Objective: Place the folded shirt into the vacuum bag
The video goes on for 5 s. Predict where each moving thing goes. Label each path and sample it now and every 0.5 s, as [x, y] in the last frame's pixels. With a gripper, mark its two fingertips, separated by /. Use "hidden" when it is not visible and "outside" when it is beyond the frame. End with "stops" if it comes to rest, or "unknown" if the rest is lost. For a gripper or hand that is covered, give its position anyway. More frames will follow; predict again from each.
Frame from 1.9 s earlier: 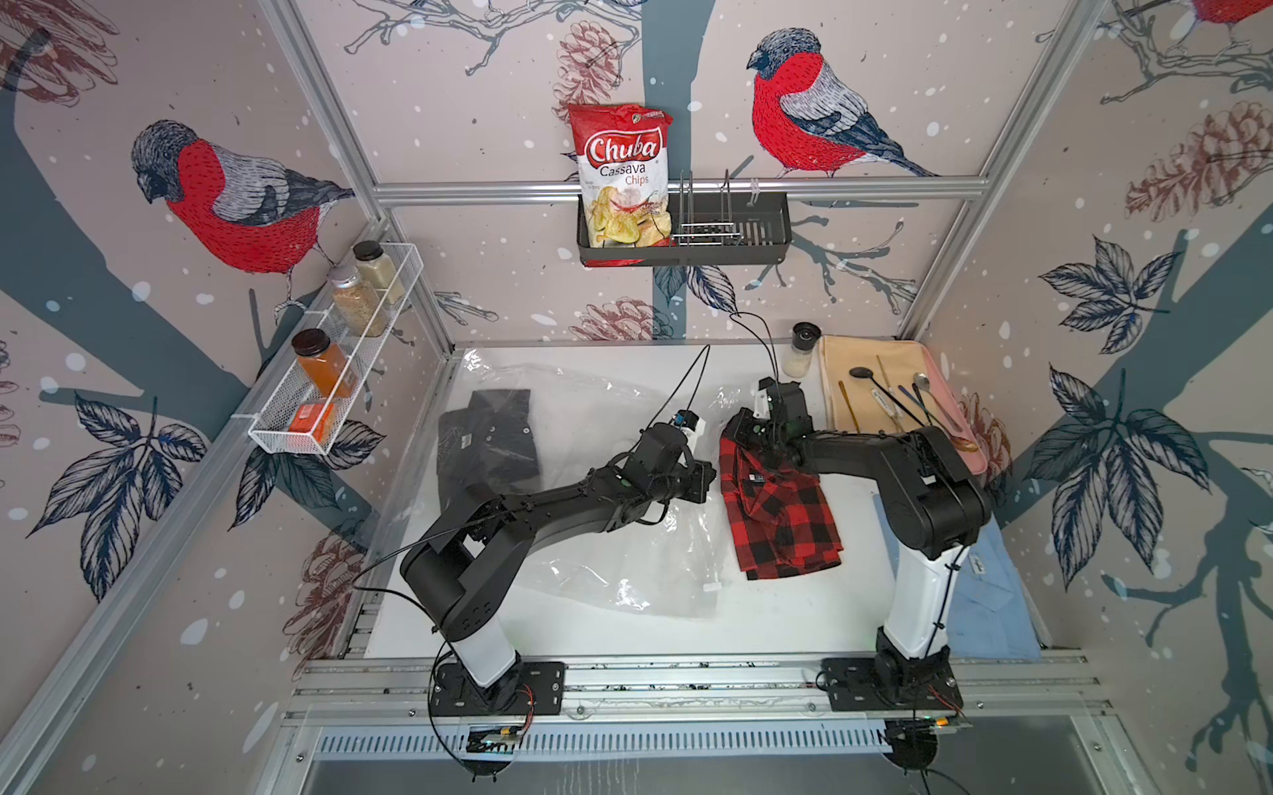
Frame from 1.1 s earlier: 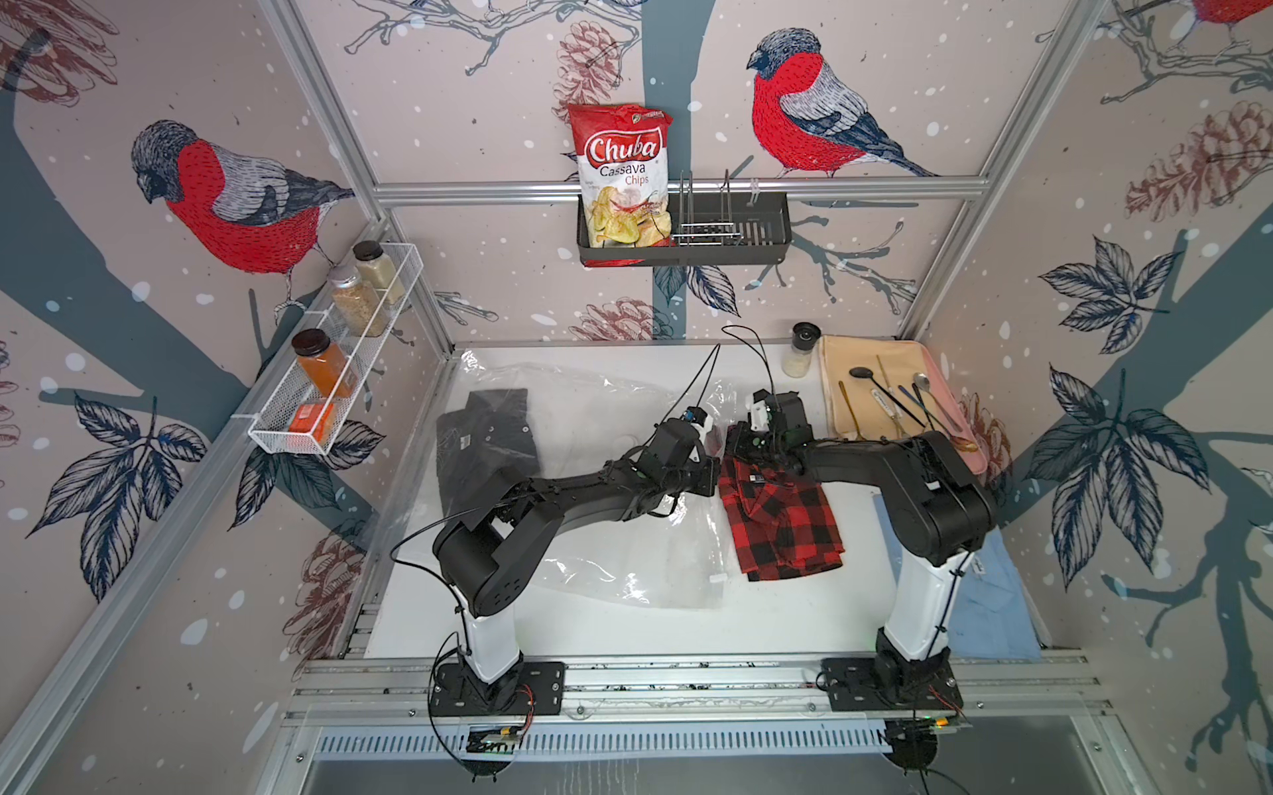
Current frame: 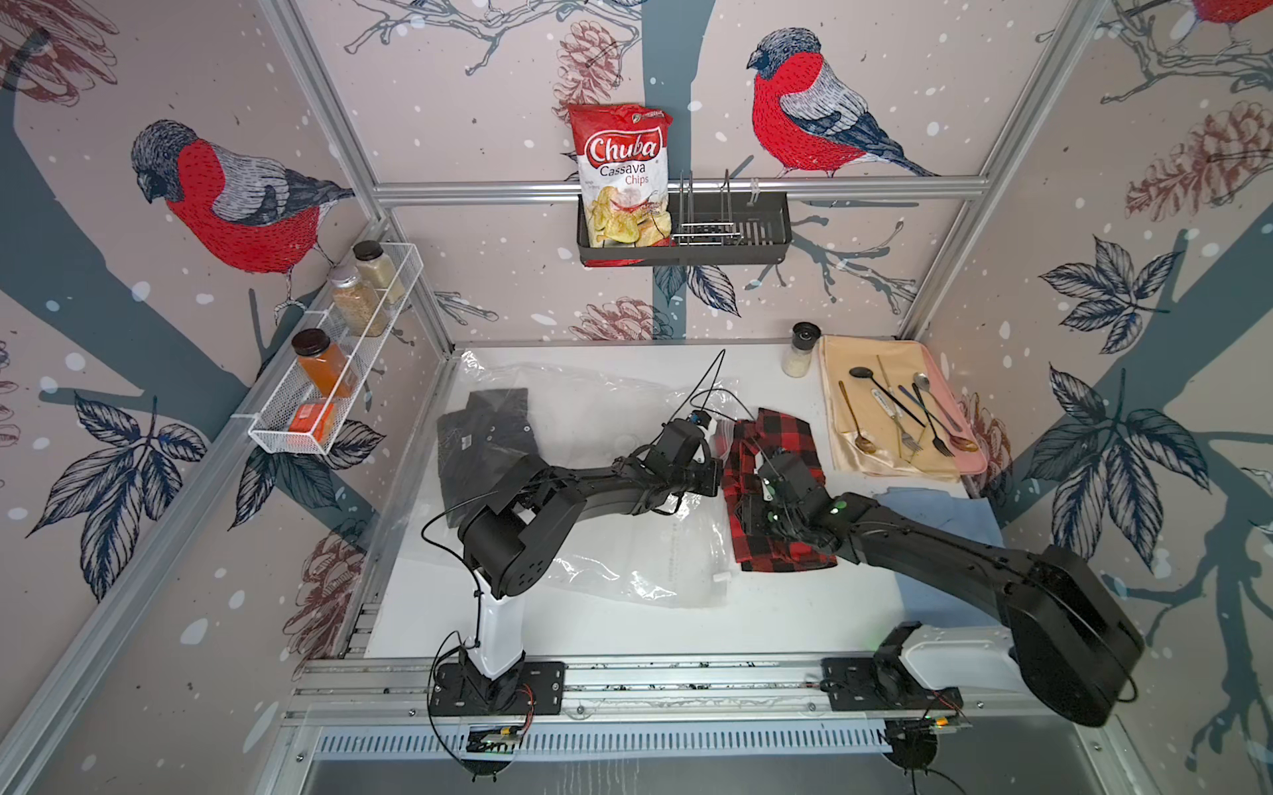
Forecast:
red plaid shirt: [780, 493] [775, 492] [772, 491] [767, 491] [763, 492] [761, 494] [760, 495] [760, 494] stops
robot's right gripper: [736, 511]/[759, 512] [726, 542]/[754, 538] [735, 528]/[738, 528] [721, 518]/[724, 518] [714, 509]/[731, 511] [713, 531]/[720, 533] [747, 473]/[770, 482] [826, 444]/[848, 467] [807, 432]/[828, 452] [787, 437]/[804, 452] [769, 437]/[770, 438]

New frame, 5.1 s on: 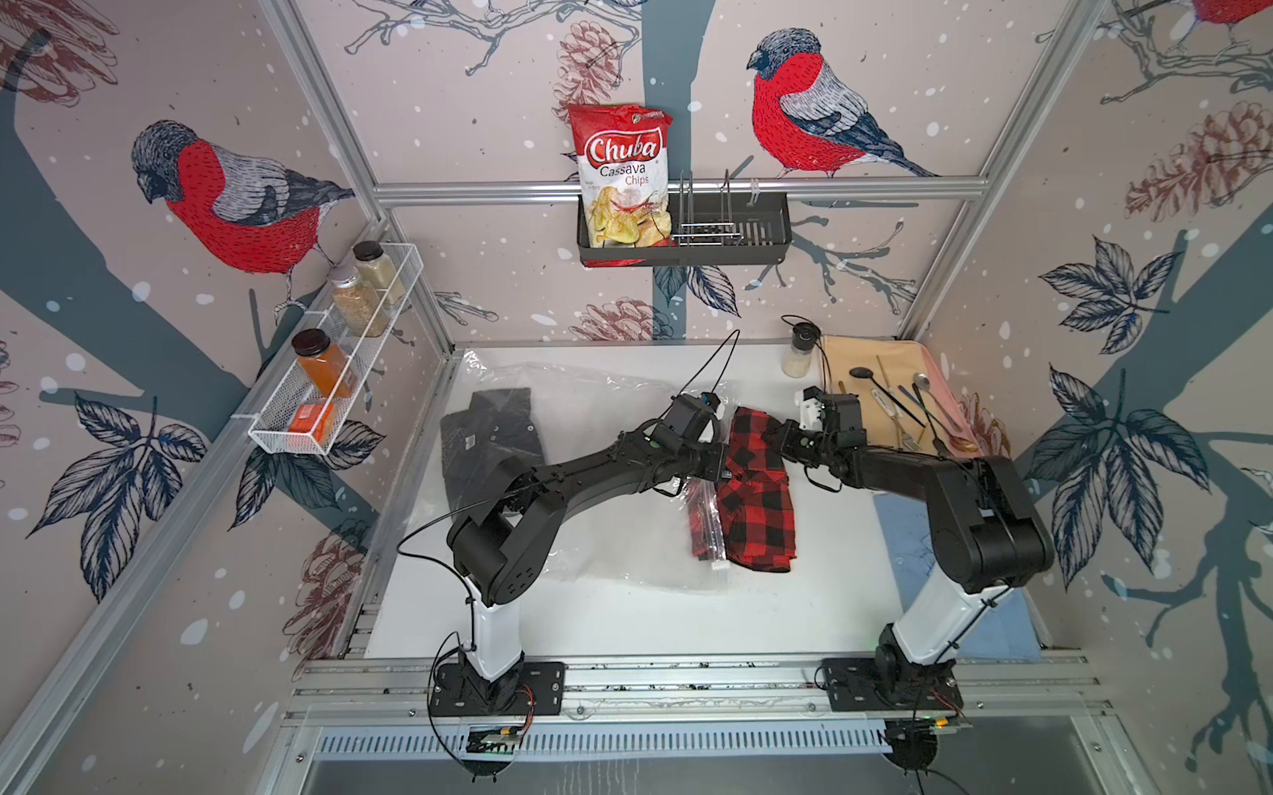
red plaid shirt: [748, 491] [742, 489] [746, 485] [739, 484] [721, 482] [702, 483] [698, 484] [696, 485] [693, 484] [684, 482] [676, 480]
robot's right gripper: [761, 436]/[763, 437] [744, 427]/[745, 428] [763, 428]/[787, 446] [763, 495]/[787, 508] [748, 493]/[750, 494] [714, 505]/[715, 507] [693, 501]/[695, 503] [727, 482]/[745, 496] [736, 472]/[748, 482] [712, 457]/[713, 457] [703, 454]/[704, 454]

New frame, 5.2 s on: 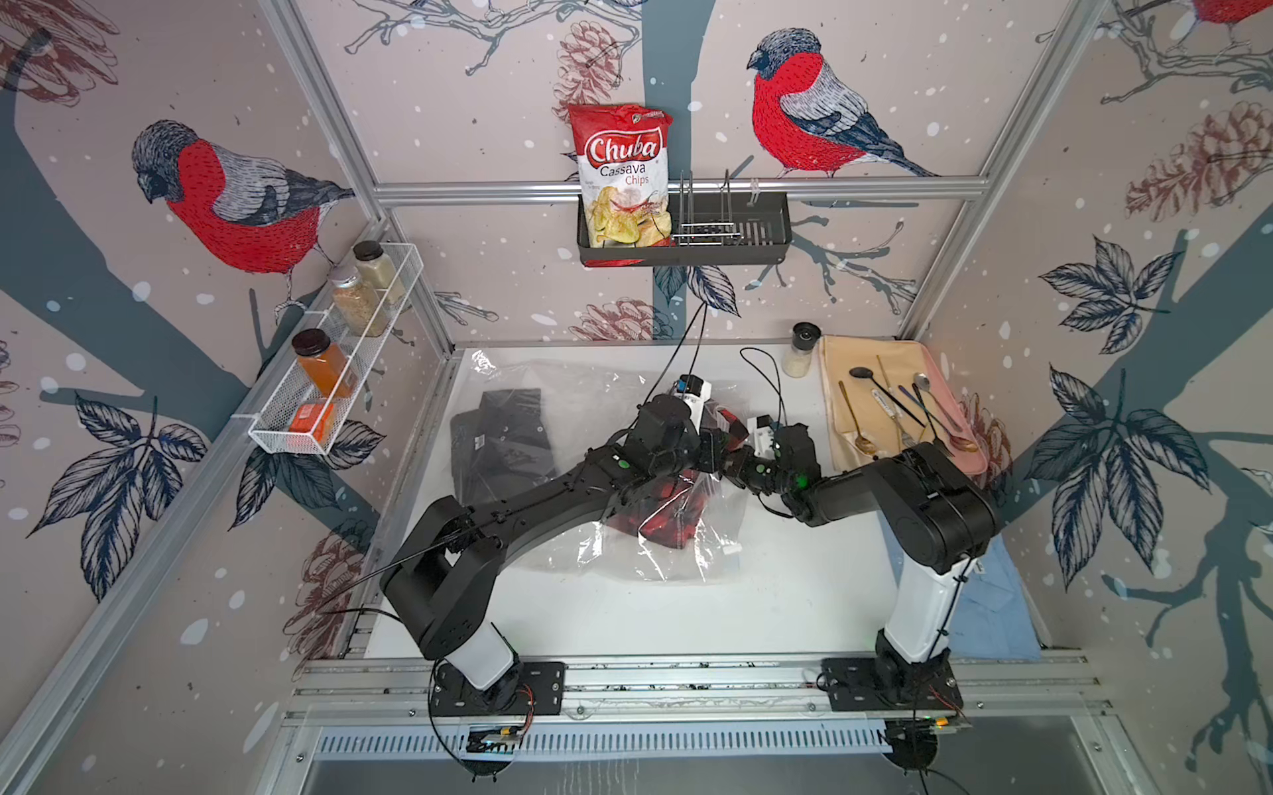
red plaid shirt: [672, 479] [669, 477] [652, 470] [643, 468] [640, 469] [620, 456] stops
robot's left gripper: [727, 437]/[729, 437] [725, 435]/[726, 435] [728, 431]/[730, 432] [724, 432]/[726, 432] [726, 428]/[728, 428] [730, 424]/[732, 425] [733, 424]/[734, 425] [718, 419]/[720, 420] [712, 419]/[714, 419] [645, 361]/[646, 361] [624, 322]/[625, 322]
robot's right gripper: [710, 460]/[711, 461] [711, 454]/[716, 458] [680, 441]/[682, 442] [669, 438]/[680, 446] [667, 481]/[671, 483] [646, 452]/[647, 453] [647, 458]/[655, 464] [734, 458]/[752, 472] [724, 492]/[742, 502] [674, 437]/[675, 437] [657, 426]/[657, 426]

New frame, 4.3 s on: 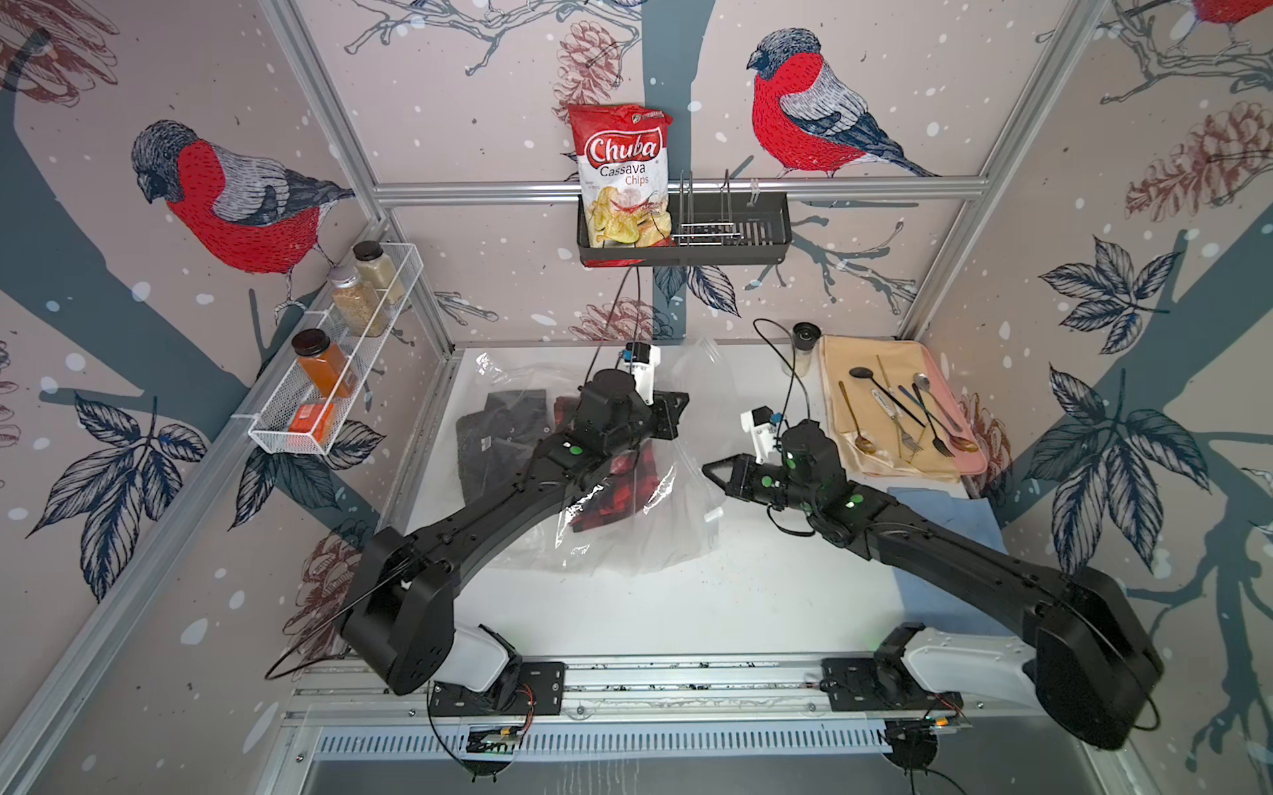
red plaid shirt: [607, 461] [611, 458] [615, 455] [625, 461] [598, 452] [584, 448] stops
light blue shirt: [961, 574] [961, 574] [961, 574] [961, 574] [956, 572] [937, 567] [910, 562] [884, 557] [858, 553] stops
clear vacuum bag: [591, 461] [601, 451] [611, 441] [621, 461] [601, 459] [593, 461] [593, 463] stops
robot's left gripper: [684, 395]/[686, 395] [635, 348]/[636, 348] [659, 353]/[661, 353] [721, 420]/[723, 420] [658, 416]/[660, 416] [701, 437]/[703, 438] [708, 448]/[709, 448] [708, 447]/[709, 447] [705, 447]/[707, 448] [706, 451]/[707, 451] [719, 462]/[720, 462]
robot's right gripper: [702, 467]/[703, 468] [674, 442]/[675, 442] [727, 452]/[727, 452] [749, 516]/[749, 516] [694, 504]/[701, 507] [792, 464]/[821, 484] [880, 488]/[910, 524] [822, 490]/[852, 521] [763, 473]/[792, 501] [789, 489]/[817, 497] [782, 481]/[814, 487]

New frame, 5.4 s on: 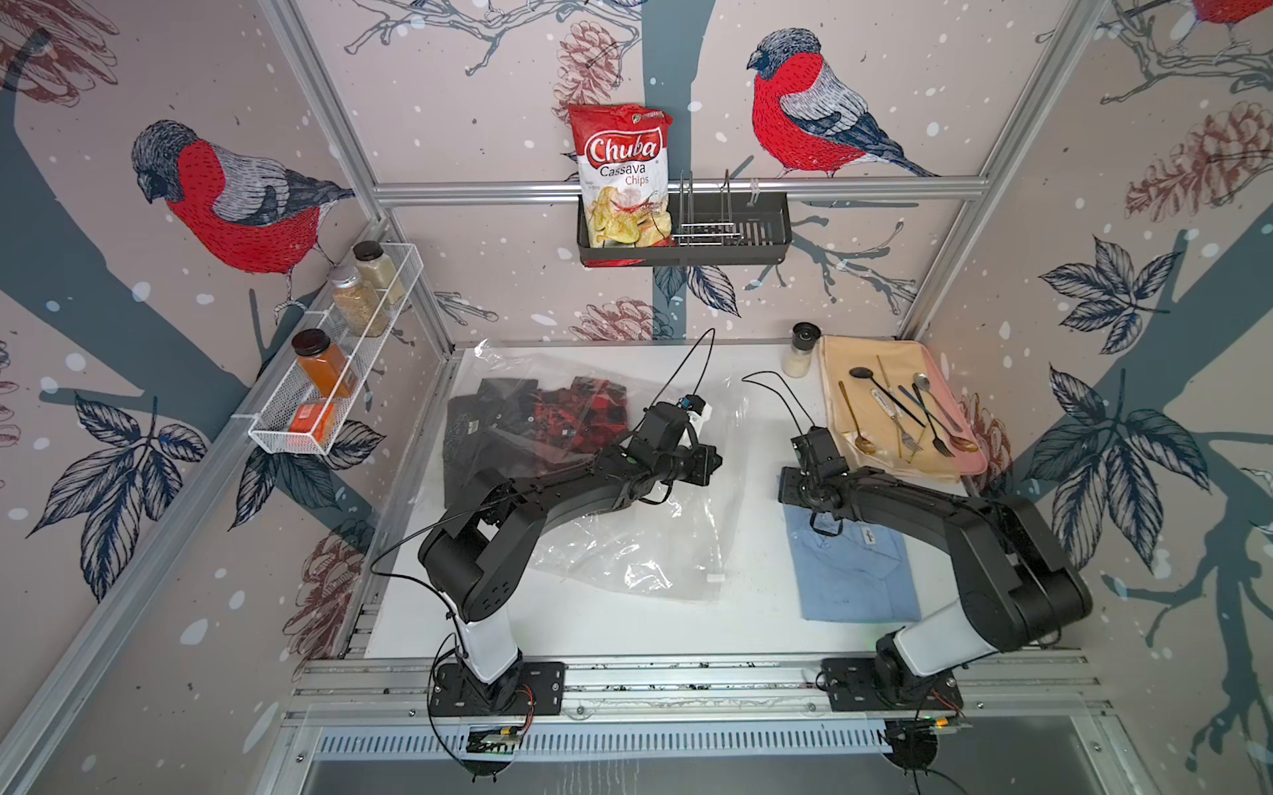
light blue shirt: [849, 547] [820, 539] [820, 545] [818, 541] [831, 549] [804, 519] [789, 515] [778, 507] stops
robot's right gripper: [782, 489]/[812, 495] [762, 479]/[790, 483] [755, 472]/[790, 476] [757, 479]/[781, 480] [774, 477]/[777, 477] [760, 440]/[763, 441] [738, 444]/[740, 445] [731, 433]/[732, 434] [716, 434]/[726, 443] [755, 452]/[774, 467] [817, 505]/[842, 530]

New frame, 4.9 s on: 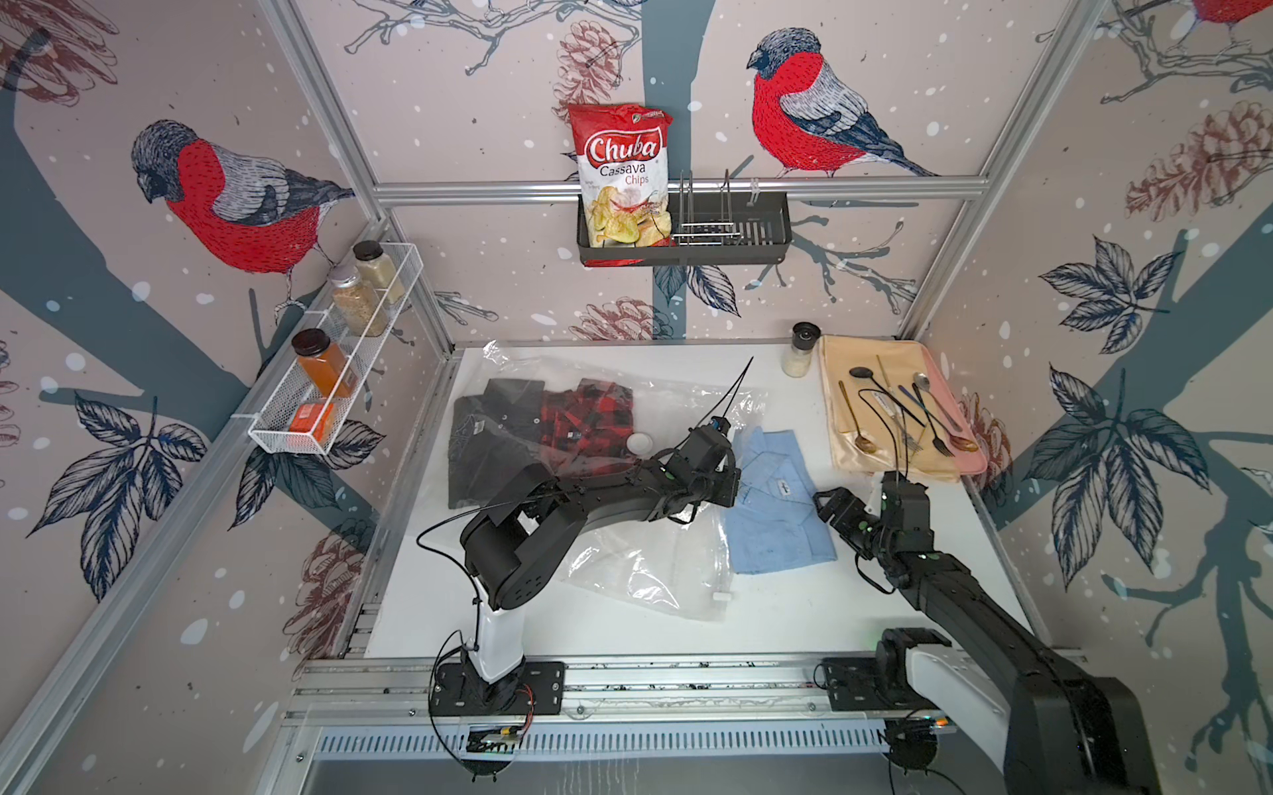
light blue shirt: [774, 503] [772, 503] [744, 499] [728, 490] [714, 481] [712, 475] [710, 475] [703, 473] [685, 470] stops
robot's left gripper: [732, 480]/[734, 481] [735, 483]/[736, 483] [737, 479]/[738, 479] [742, 477]/[744, 478] [744, 465]/[745, 465] stops
robot's right gripper: [816, 498]/[841, 522] [801, 514]/[816, 527] [774, 511]/[775, 512] [746, 507]/[747, 508] [730, 494]/[731, 495] [717, 483]/[718, 484] [740, 473]/[756, 483] [738, 459]/[742, 462] [729, 452]/[731, 454] [709, 457]/[712, 459] [733, 455]/[740, 461]

